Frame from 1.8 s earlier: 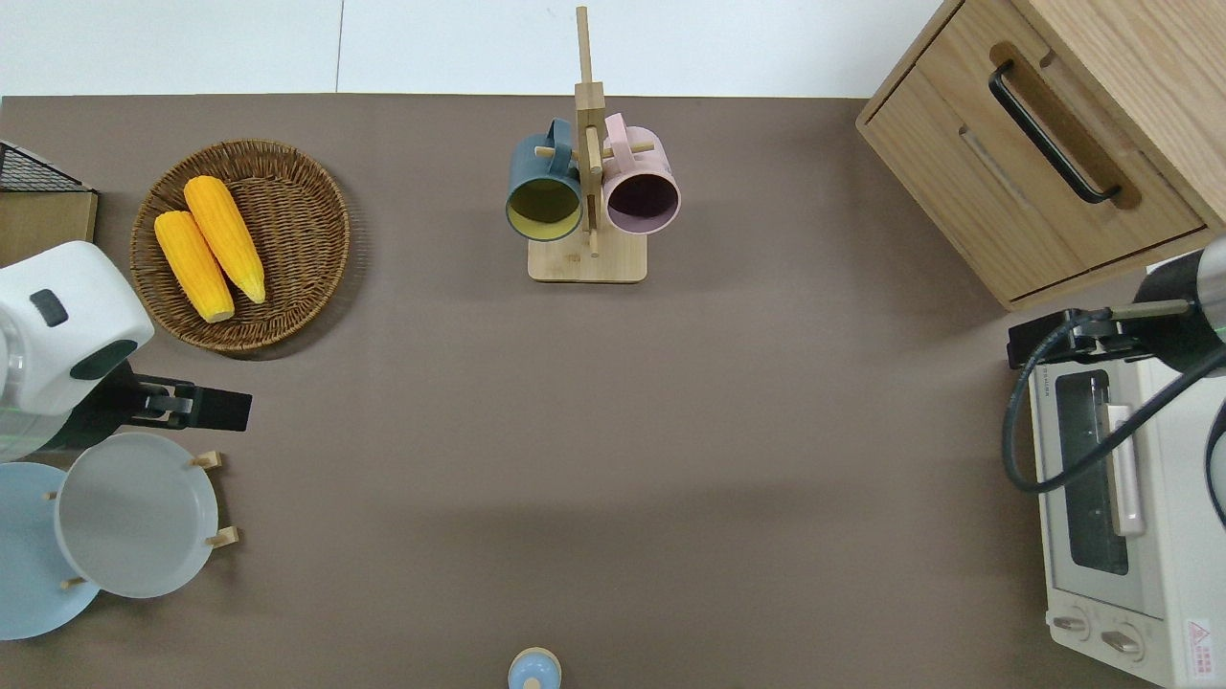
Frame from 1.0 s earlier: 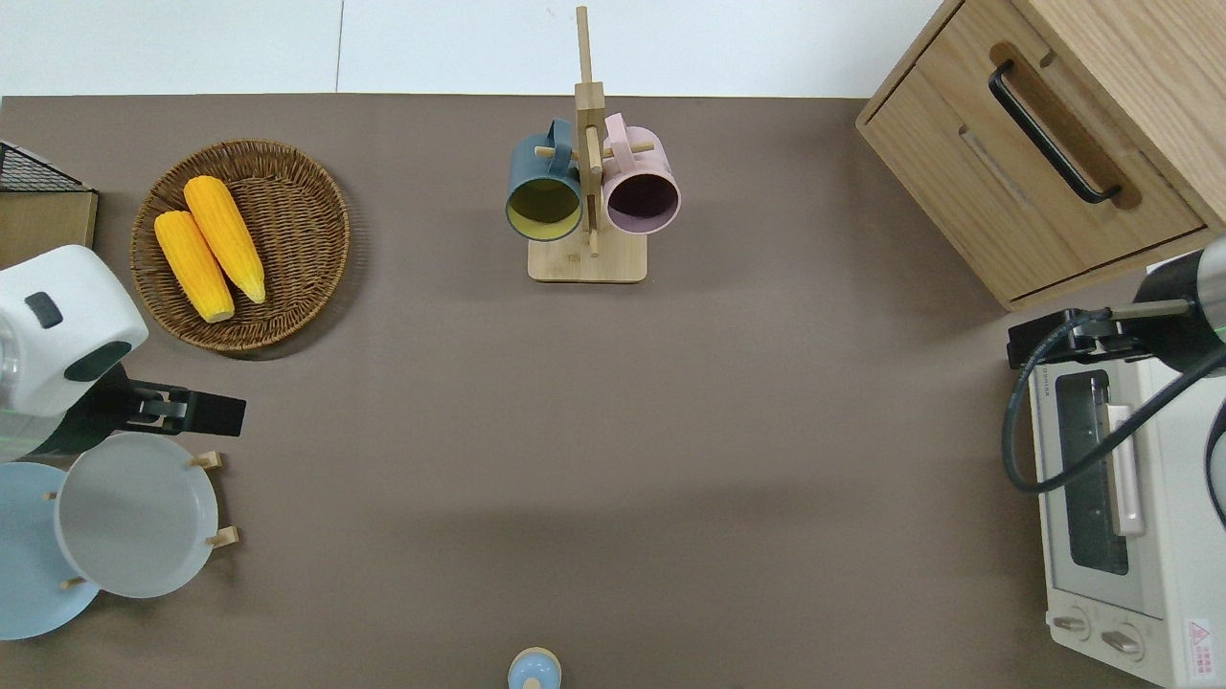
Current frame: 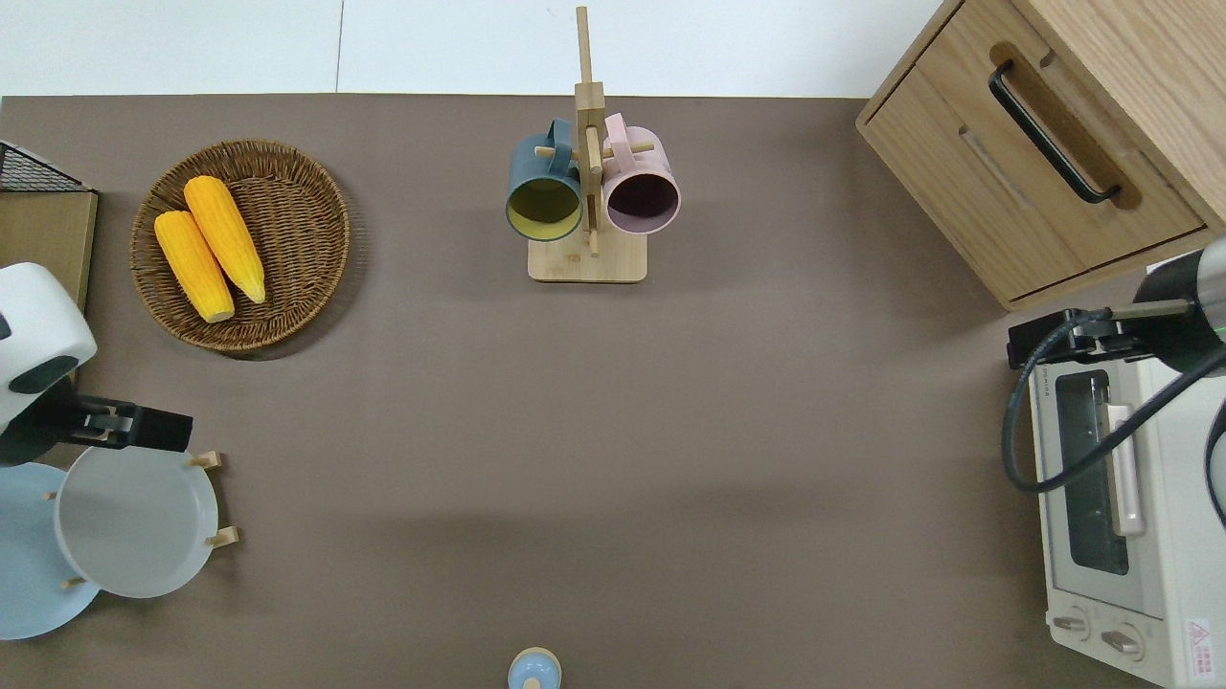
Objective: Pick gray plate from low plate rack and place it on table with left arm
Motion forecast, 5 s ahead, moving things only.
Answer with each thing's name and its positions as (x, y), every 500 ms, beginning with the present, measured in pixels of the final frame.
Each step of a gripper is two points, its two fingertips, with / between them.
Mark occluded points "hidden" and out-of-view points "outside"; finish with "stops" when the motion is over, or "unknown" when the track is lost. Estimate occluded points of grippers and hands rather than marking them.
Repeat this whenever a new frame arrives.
robot's left gripper: (201, 436)/(96, 424) (134, 455)/(29, 442) (93, 492)/outside (112, 508)/(17, 498) (130, 507)/(39, 499) (134, 506)/(45, 499) (145, 508)/(57, 501) (157, 510)/(73, 503) (139, 508)/(109, 506) (122, 506)/(111, 505) (97, 511)/(88, 511)

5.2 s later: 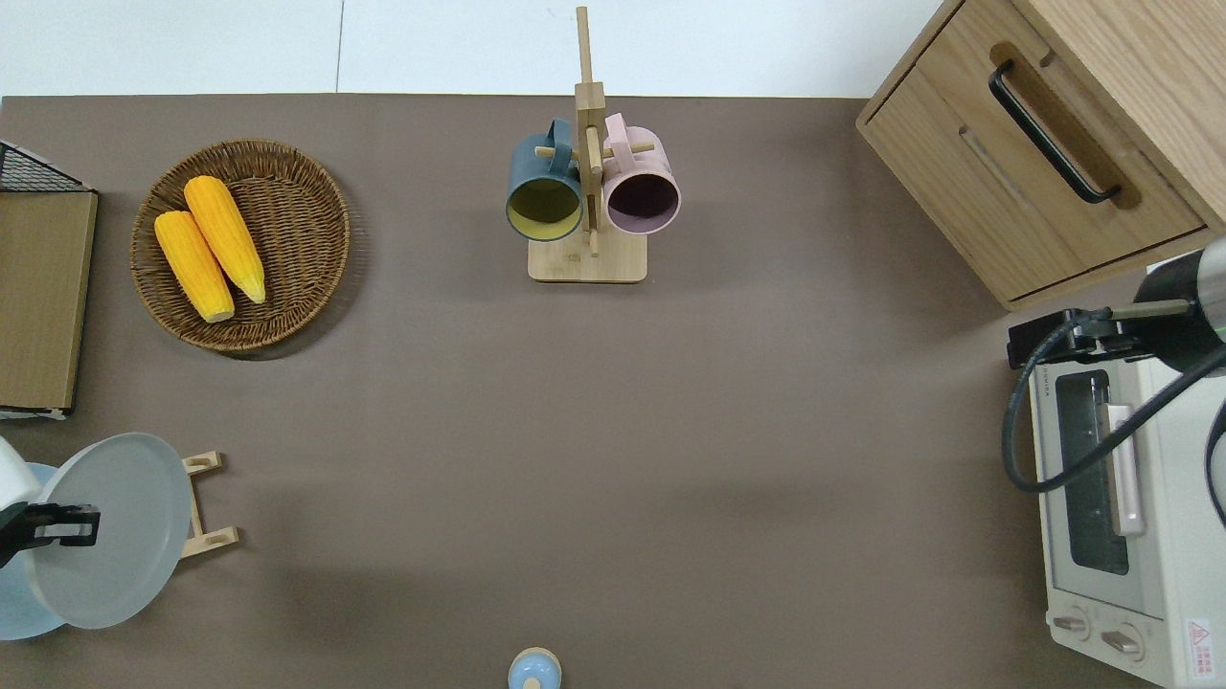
gray plate: (109, 530) (116, 556) (197, 572) (224, 574) (281, 563) (299, 555) (322, 548) (341, 549) (342, 545) (343, 537) (351, 530)
robot's left gripper: (87, 514)/(79, 514) (91, 548)/(81, 548) (175, 559)/(165, 559) (249, 558)/(241, 559) (287, 542)/(281, 542) (274, 530)/(269, 529) (308, 537)/(304, 536) (323, 532)/(320, 531) (329, 530)/(312, 524) (324, 518)/(282, 501) (305, 486)/(256, 468)

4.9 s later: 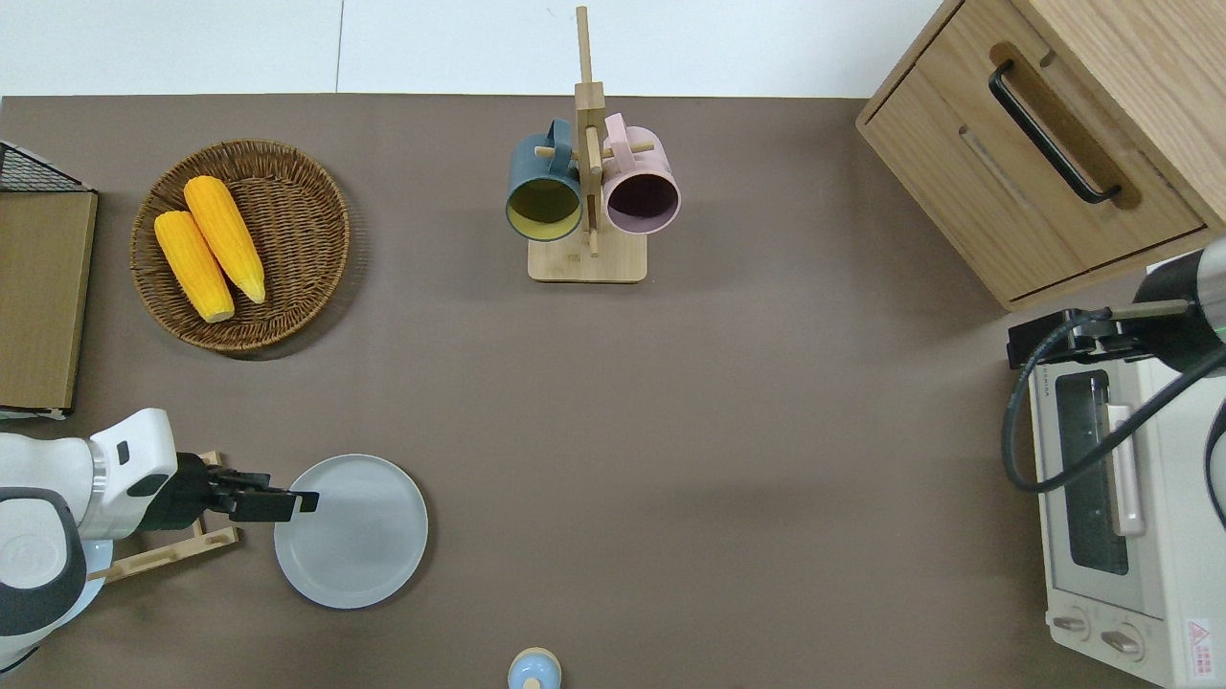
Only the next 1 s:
robot's left gripper: (311, 493)/(264, 476) (271, 469)/(214, 452) (204, 445)/(121, 434)

